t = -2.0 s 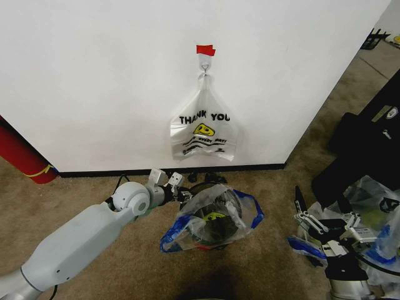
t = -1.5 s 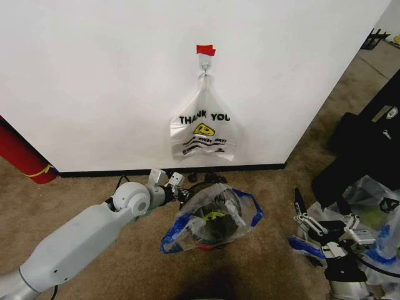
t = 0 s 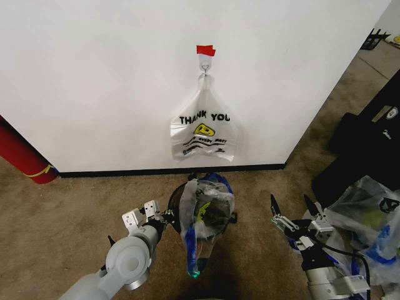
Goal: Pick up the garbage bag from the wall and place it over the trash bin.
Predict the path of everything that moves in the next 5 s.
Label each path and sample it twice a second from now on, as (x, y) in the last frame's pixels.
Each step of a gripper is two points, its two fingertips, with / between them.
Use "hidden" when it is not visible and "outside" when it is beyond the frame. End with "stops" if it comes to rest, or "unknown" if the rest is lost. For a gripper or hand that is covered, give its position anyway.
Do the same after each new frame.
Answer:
clear garbage bag with blue handles: (206, 217) (205, 217) (205, 217) (205, 217) (205, 217) (204, 217) (202, 219) (203, 219) (207, 211) (210, 204) (210, 202)
black round trash bin: (201, 210) (201, 210) (201, 210) (201, 210) (201, 210) (199, 210) (197, 211) (197, 214) (201, 207) (204, 201) (204, 199)
robot's left gripper: (172, 209)/(173, 209) (168, 202)/(179, 200) (173, 178)/(198, 181) (173, 168)/(200, 178) (177, 172)/(204, 179) (179, 176)/(205, 182) (181, 180)/(208, 186) (182, 184)/(208, 189) (185, 188)/(212, 196) (190, 190)/(213, 202) (192, 192)/(203, 199)
robot's right gripper: (302, 196)/(274, 197) (283, 198)/(257, 199) (261, 203)/(237, 203) (243, 210)/(222, 206) (236, 214)/(216, 208) (227, 216)/(211, 209) (220, 219)/(216, 217) (219, 219)/(219, 218) (223, 204)/(222, 204) (227, 202)/(227, 202) (226, 198)/(225, 198)

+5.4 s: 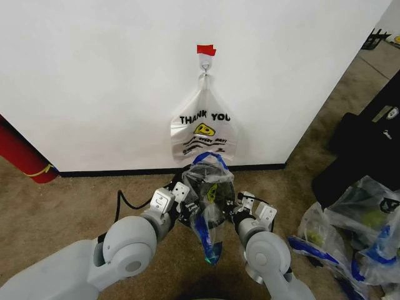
clear garbage bag with blue handles: (209, 200) (210, 200) (209, 200) (209, 200) (209, 198) (210, 196) (210, 194) (213, 191) (223, 185) stops
black round trash bin: (204, 197) (203, 197) (202, 197) (203, 197) (208, 195) (211, 194) (214, 193) (219, 191) (228, 185) stops
robot's left gripper: (184, 192)/(199, 200) (182, 192)/(201, 203) (187, 196)/(194, 199) (189, 193)/(189, 193) (179, 186)/(179, 186) (169, 185)/(169, 185) (172, 189)/(172, 189) (159, 181)/(169, 183) (177, 200)/(200, 197) (191, 207)/(211, 204) (197, 201)/(205, 200)
robot's right gripper: (226, 198)/(226, 198) (226, 198)/(226, 198) (225, 198)/(225, 198) (227, 199)/(227, 199) (232, 198)/(232, 198) (234, 199)/(234, 198) (236, 199)/(236, 199) (245, 196)/(245, 196) (252, 194)/(252, 194) stops

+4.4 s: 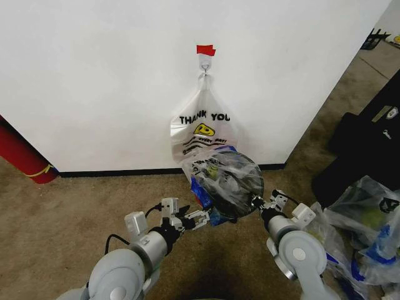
clear garbage bag with blue handles: (223, 184) (223, 184) (225, 186) (226, 184) (225, 182) (224, 184) (225, 190) (224, 195) stops
black round trash bin: (229, 184) (229, 184) (231, 186) (232, 185) (231, 185) (229, 187) (229, 193) (228, 198) stops
robot's left gripper: (189, 207)/(212, 204) (196, 203)/(207, 202) (204, 204)/(204, 203) (194, 209)/(194, 209) (192, 206)/(192, 206) (189, 211)/(195, 211) (170, 193)/(188, 193) (183, 166)/(204, 165) (190, 161)/(209, 161) (195, 163)/(207, 164) (200, 165)/(202, 165)

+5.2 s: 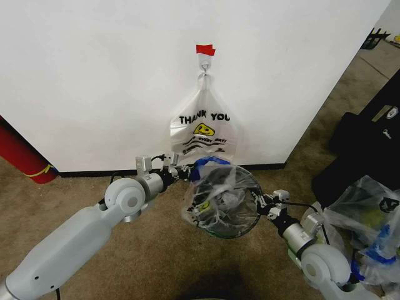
clear garbage bag with blue handles: (221, 197) (218, 202) (216, 202) (220, 196) (223, 191) (222, 188) (222, 187) (220, 187) stops
black round trash bin: (226, 201) (224, 203) (221, 204) (224, 198) (227, 192) (226, 189) (224, 189) (223, 189) (221, 188) (221, 187) (224, 186)
robot's left gripper: (195, 164)/(195, 164) (192, 172)/(192, 172) (183, 165)/(191, 167) (159, 156)/(178, 159) (182, 168)/(190, 170) (204, 190)/(204, 190) (215, 187)/(215, 187) (218, 182)/(218, 182) (223, 183)/(223, 183) (223, 185)/(224, 186) (220, 185)/(220, 185)

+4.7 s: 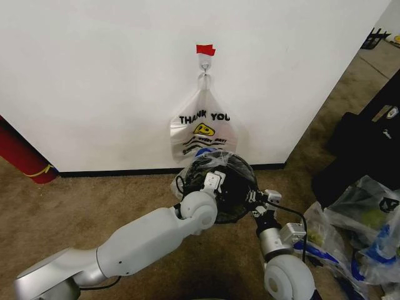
clear garbage bag with blue handles: (216, 186) (221, 185) (226, 184) (230, 183) (231, 183) (230, 179) (230, 179) (229, 180) stops
black round trash bin: (221, 187) (226, 186) (231, 184) (235, 184) (235, 184) (235, 183) (235, 182) (234, 182) stops
robot's left gripper: (221, 185)/(222, 185) (220, 186)/(220, 186) (224, 179)/(224, 180) (227, 175)/(228, 175) (238, 160)/(238, 160) (236, 159)/(236, 159) (236, 157)/(236, 157) (240, 169)/(240, 169) (233, 167)/(233, 167) (232, 171)/(232, 171) (231, 172)/(231, 172)
robot's right gripper: (249, 180)/(249, 180) (249, 179)/(249, 179) (254, 181)/(254, 181) (263, 179)/(262, 179) (263, 180)/(263, 180) (262, 178)/(261, 178) (262, 178)/(262, 178) (261, 177)/(261, 177) stops

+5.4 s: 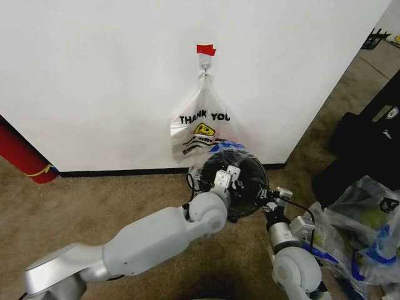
clear garbage bag with blue handles: (229, 181) (232, 184) (237, 187) (236, 186) (236, 186) (235, 186) (234, 187) (226, 193) (212, 206) (205, 208) (199, 211)
black round trash bin: (234, 184) (236, 186) (241, 188) (240, 188) (239, 187) (239, 187) (239, 188) (232, 194) (217, 205) (210, 207) (205, 210)
robot's left gripper: (230, 173)/(230, 173) (249, 178)/(253, 179) (188, 163)/(206, 163) (185, 169)/(209, 171) (184, 169)/(207, 169) (181, 168)/(204, 166) (175, 168)/(197, 166) (141, 164)/(163, 159) (93, 175)/(121, 171) (98, 181)/(126, 177) (101, 181)/(128, 175)
robot's right gripper: (258, 178)/(258, 178) (259, 181)/(258, 181) (266, 188)/(266, 188) (265, 186)/(265, 186) (264, 186)/(264, 186) (264, 186)/(264, 186) (264, 185)/(264, 185) (262, 191)/(262, 191) (240, 202)/(240, 202) (230, 205)/(230, 205) (230, 205)/(228, 204)

